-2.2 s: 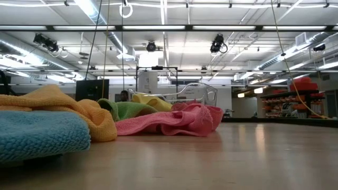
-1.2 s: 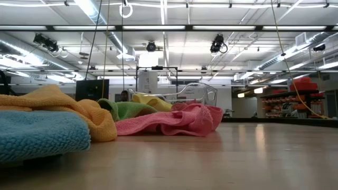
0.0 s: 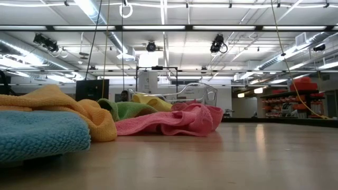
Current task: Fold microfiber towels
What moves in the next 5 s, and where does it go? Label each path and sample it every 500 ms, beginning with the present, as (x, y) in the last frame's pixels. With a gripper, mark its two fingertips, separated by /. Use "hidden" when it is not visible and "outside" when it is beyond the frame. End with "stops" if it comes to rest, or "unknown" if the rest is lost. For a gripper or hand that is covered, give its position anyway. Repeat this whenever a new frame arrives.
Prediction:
orange microfiber towel: hidden hidden hidden hidden hidden hidden hidden (335, 128) (326, 129) (313, 129) (309, 128)
robot's right gripper: outside outside outside outside outside outside outside outside outside outside/(314, 128) (302, 142)/(291, 127)

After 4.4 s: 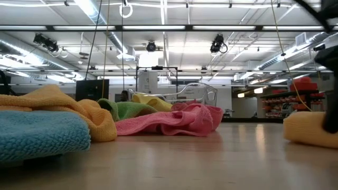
orange microfiber towel: (314, 129) (310, 128) (309, 127) (309, 126) (309, 126) (307, 130) stops
robot's right gripper: outside/(328, 129) (310, 143)/(296, 128) (328, 97)/(298, 91) outside outside outside outside outside outside outside outside

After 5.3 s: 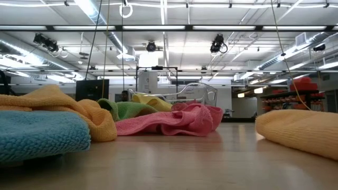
orange microfiber towel: (303, 131) (306, 126) (323, 129) (330, 135) (331, 137) (333, 139) (331, 138) (330, 138) (326, 140) stops

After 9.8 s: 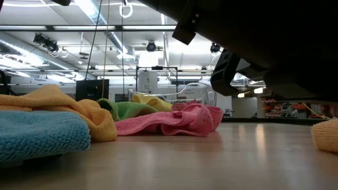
orange microfiber towel: (326, 136) (325, 132) (323, 134) (323, 134) (323, 134) (322, 133) (321, 131) (322, 131) (323, 130) (318, 129) (310, 128)

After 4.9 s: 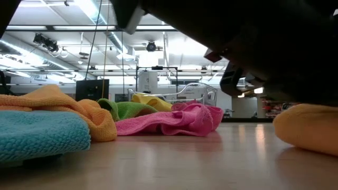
orange microfiber towel: (310, 129) (308, 126) (306, 124) (305, 121) (304, 121) (304, 121) (302, 124) (296, 126) (289, 126) (281, 127) (280, 125)
robot's left gripper: outside outside outside outside outside outside outside outside (264, 60)/(321, 48) (276, 90)/outside (280, 99)/(334, 103)
robot's right gripper: outside outside outside outside outside outside outside outside outside/(329, 144) outside/(329, 145) outside/(333, 146)

